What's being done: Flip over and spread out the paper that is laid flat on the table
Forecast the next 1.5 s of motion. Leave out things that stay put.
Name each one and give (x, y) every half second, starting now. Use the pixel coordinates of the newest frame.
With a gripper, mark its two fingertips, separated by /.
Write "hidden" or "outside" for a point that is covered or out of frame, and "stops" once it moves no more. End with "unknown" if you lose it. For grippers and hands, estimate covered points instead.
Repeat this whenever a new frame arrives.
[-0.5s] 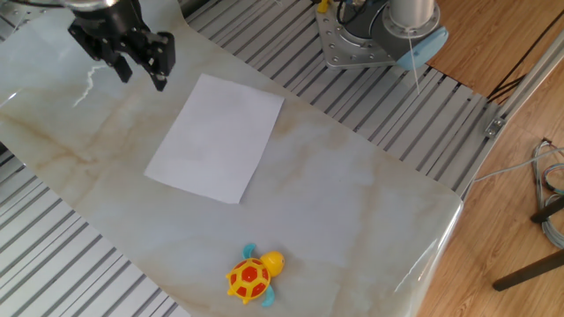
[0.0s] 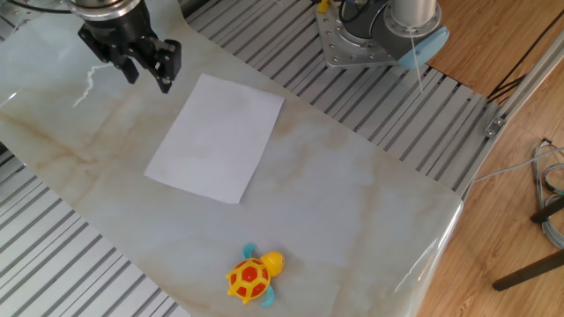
gripper: (167, 83)/(136, 75) (167, 107)/(138, 99) (155, 125)/(130, 116) (153, 130)/(131, 121)

